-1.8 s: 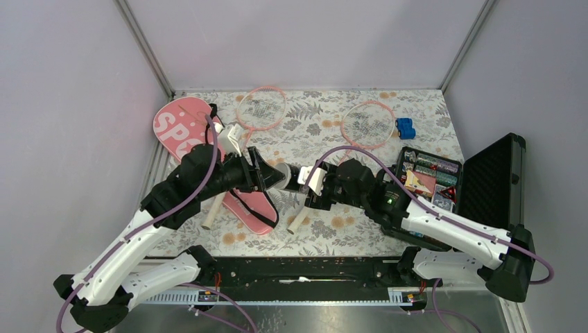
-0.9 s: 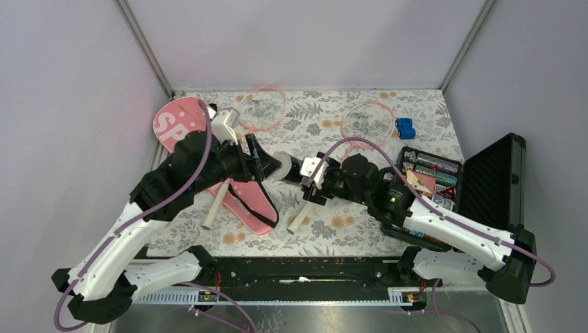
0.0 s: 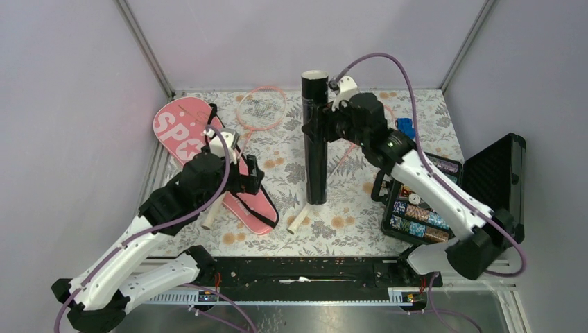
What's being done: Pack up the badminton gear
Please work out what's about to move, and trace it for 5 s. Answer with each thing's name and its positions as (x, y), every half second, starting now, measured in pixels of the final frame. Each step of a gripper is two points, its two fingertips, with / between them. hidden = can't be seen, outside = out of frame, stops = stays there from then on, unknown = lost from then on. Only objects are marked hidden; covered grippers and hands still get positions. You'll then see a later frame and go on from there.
black shuttlecock tube: (315, 137) (317, 124) (321, 121) (322, 123) (303, 121) (292, 120) stops
pink badminton racket: (242, 154) (242, 154) (242, 154) (242, 154) (242, 154) (244, 154) (248, 147) (252, 141) (254, 142) (254, 147) (252, 147)
robot's left gripper: (234, 165)/(263, 172) (227, 169)/(257, 176) (228, 169)/(253, 168) (214, 182)/(239, 180) (226, 166)/(245, 163) (238, 166)/(240, 166) (247, 156)/(248, 156) (256, 155)/(257, 154) (255, 162)/(255, 162) stops
robot's right gripper: (304, 127)/(322, 120) (307, 103)/(323, 106) (318, 104)/(331, 111) (324, 102)/(338, 111) (334, 98)/(349, 107) (319, 139)/(334, 145) (311, 134)/(322, 140) (285, 139)/(294, 145) (281, 147)/(291, 152) (280, 151)/(290, 155) (281, 152)/(291, 156)

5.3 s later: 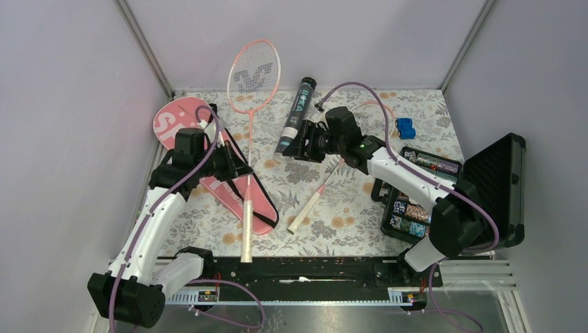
pink badminton racket: (251, 147) (248, 150) (247, 151) (249, 152) (251, 147) (254, 148) (285, 136) (306, 139) (308, 147) (309, 145) (305, 158)
robot's left gripper: (251, 170)/(252, 170) (249, 172)/(249, 172) (246, 177)/(246, 176) (250, 180)/(251, 180) (254, 172)/(255, 172) (256, 173)/(260, 171) (238, 170)/(254, 164) (228, 174)/(245, 166) (232, 175)/(248, 167) (234, 167)/(249, 162) (241, 166)/(242, 165)
robot's right gripper: (283, 153)/(294, 156) (296, 151)/(308, 154) (294, 157)/(306, 160) (267, 148)/(276, 152) (249, 147)/(258, 150) (251, 150)/(251, 150) (287, 135)/(287, 135) (304, 146)/(304, 146) (306, 153)/(306, 153) (307, 151)/(307, 151) (312, 157)/(312, 157)

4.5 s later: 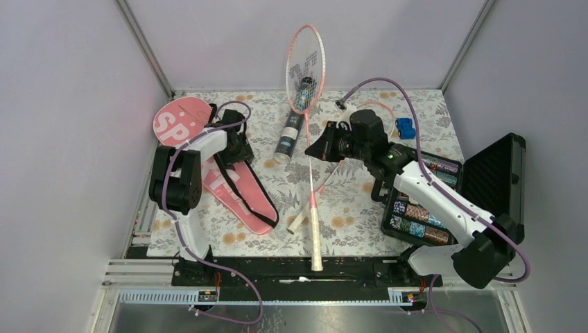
pink badminton racket: (309, 144) (305, 158) (302, 172) (295, 190) (292, 198) (284, 204) (268, 186) (265, 184) (258, 179) hidden hidden
pink racket bag: (210, 162) (216, 165) (221, 168) (234, 166) (243, 165) (246, 165) (247, 165) (249, 168) (251, 169) (249, 165) (250, 164)
robot's left gripper: (234, 168)/(249, 162) (242, 165)/(242, 165) (239, 167)/(240, 167) (244, 162)/(245, 161) (246, 162)/(246, 162) (248, 162)/(248, 162) (249, 163)/(250, 163) (250, 166)/(250, 166) (251, 172)/(251, 172) (249, 167)/(250, 167) (241, 164)/(242, 164)
robot's right gripper: (307, 151)/(307, 151) (311, 156)/(311, 156) (304, 170)/(304, 170) (291, 187)/(291, 187) (288, 195)/(288, 195) (279, 200)/(279, 200) (262, 181)/(262, 181) (259, 179)/(259, 179) (249, 163)/(249, 163) (245, 157)/(245, 157) (243, 156)/(246, 158)

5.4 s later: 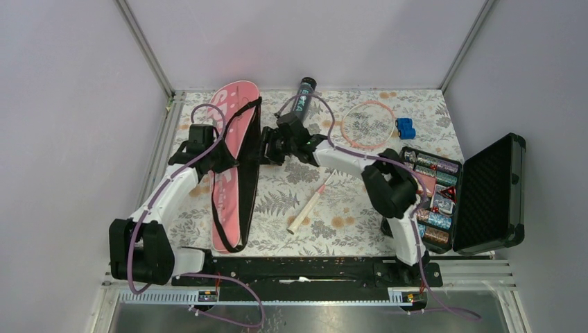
pink badminton racket: (340, 164) (340, 164) (340, 164) (340, 164) (340, 164) (342, 165) (344, 165) (330, 160) (331, 161) (332, 159) (338, 151)
blue toy car: (405, 128) (405, 128) (405, 128) (405, 128) (405, 128) (405, 128) (409, 135) (409, 140) stops
robot's left gripper: (236, 163)/(236, 163) (226, 158)/(240, 152) (245, 169)/(263, 170) (285, 206)/(300, 213) (297, 216)/(312, 225) (306, 214)/(320, 222) (308, 215)/(312, 217) (302, 211)/(307, 212) (307, 210)/(312, 211) (307, 208)/(313, 209) (288, 186)/(305, 190)
robot's right gripper: (250, 157)/(260, 161) (299, 150)/(311, 156) (323, 166)/(333, 171) (333, 169)/(344, 174) (346, 169)/(357, 174) (348, 177)/(359, 182) (355, 168)/(367, 175) (337, 157)/(348, 165) (328, 160)/(334, 167) (328, 160)/(328, 160) (334, 156)/(334, 156)

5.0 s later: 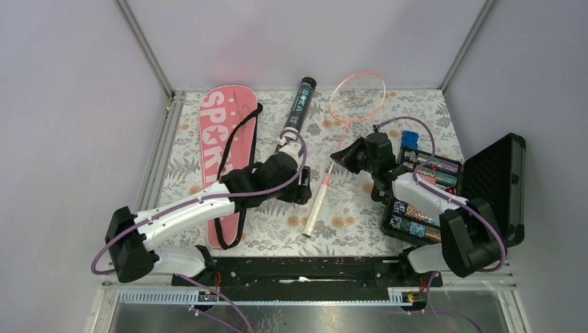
pink badminton racket: (338, 151) (334, 157) (330, 163) (323, 167) (304, 180) (287, 195) (279, 200) (270, 196) (260, 185) (256, 178) (248, 179)
pink racket bag: (229, 161) (229, 161) (229, 161) (229, 160) (231, 159) (233, 159) (235, 163) (240, 167) (244, 169) (246, 168) (239, 171)
robot's left gripper: (293, 189)/(310, 193) (239, 173)/(258, 173) (235, 186)/(251, 187) (242, 183)/(243, 183) (241, 172)/(242, 172) (241, 169)/(241, 169) (244, 173)/(245, 173) (249, 178)/(249, 178) (254, 180)/(254, 180) (255, 183)/(256, 182) (246, 184)/(255, 176)
robot's right gripper: (333, 156)/(333, 156) (338, 157)/(338, 157) (325, 176)/(325, 176) (323, 174)/(323, 174) (301, 190)/(301, 190) (285, 202)/(285, 202) (277, 208)/(277, 208) (266, 199)/(266, 199) (256, 180)/(256, 180) (255, 167)/(255, 167) (246, 164)/(259, 164)

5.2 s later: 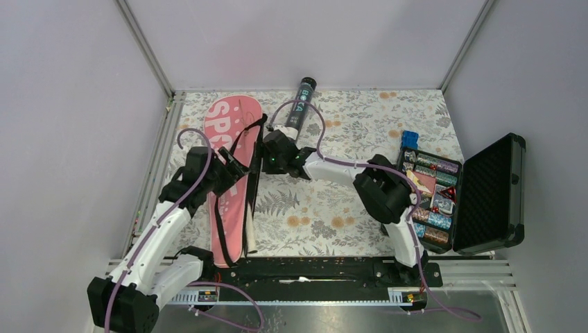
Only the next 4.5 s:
pink badminton racket: (243, 181) (243, 181) (244, 178) (249, 166) (251, 162) (253, 161) (254, 161) (252, 161) hidden hidden
pink racket bag: (233, 175) (233, 175) (235, 172) (240, 161) (241, 157) stops
robot's left gripper: (233, 182)/(247, 169) (199, 199)/(215, 179) (203, 214)/(215, 194) (217, 205)/(227, 188) (220, 209)/(231, 194) (231, 210)/(238, 197) (233, 211)/(239, 197) stops
robot's right gripper: (251, 169)/(268, 169) (253, 199)/(269, 198) (243, 214)/(257, 213) (257, 194)/(258, 194) (262, 191)/(276, 189) (258, 202)/(267, 201) (259, 201)/(276, 199) (259, 205)/(271, 204) (257, 205)/(263, 206) (255, 203)/(265, 205)

